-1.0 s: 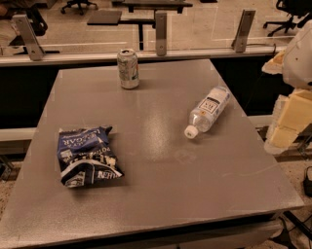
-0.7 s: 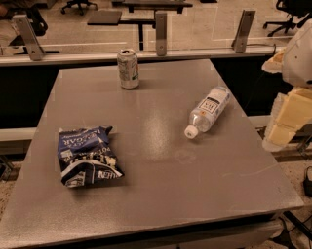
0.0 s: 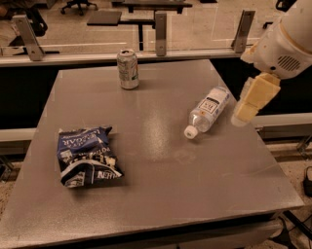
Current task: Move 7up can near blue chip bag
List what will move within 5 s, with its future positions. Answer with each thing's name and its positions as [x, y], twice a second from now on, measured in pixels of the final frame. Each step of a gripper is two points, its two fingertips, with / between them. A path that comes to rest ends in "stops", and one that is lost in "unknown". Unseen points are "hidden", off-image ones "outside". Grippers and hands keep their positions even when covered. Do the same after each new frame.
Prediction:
robot gripper with yellow fingers: [237, 122]/[243, 57] [211, 107]/[222, 51] [189, 98]/[204, 50] [169, 92]/[186, 51] [150, 87]/[169, 53] [140, 83]/[160, 50] [132, 79]/[151, 47] [125, 77]/[140, 53] [122, 78]/[127, 63] [123, 75]/[127, 62] [124, 72]/[127, 62]

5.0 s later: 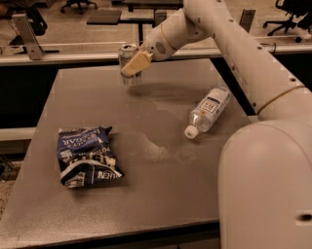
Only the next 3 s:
7up can: [130, 65] [129, 74] [124, 90] [121, 99] [120, 104] [120, 108] [119, 111]
blue chip bag: [88, 157] [88, 157] [88, 157] [88, 157] [86, 158] [84, 159] [81, 160]
robot gripper with yellow fingers: [124, 72]/[127, 62] [123, 82]/[125, 71] [119, 99]/[121, 87] [117, 108]/[119, 95] [117, 116]/[120, 95] [120, 124]/[122, 90] [122, 132]/[125, 86]

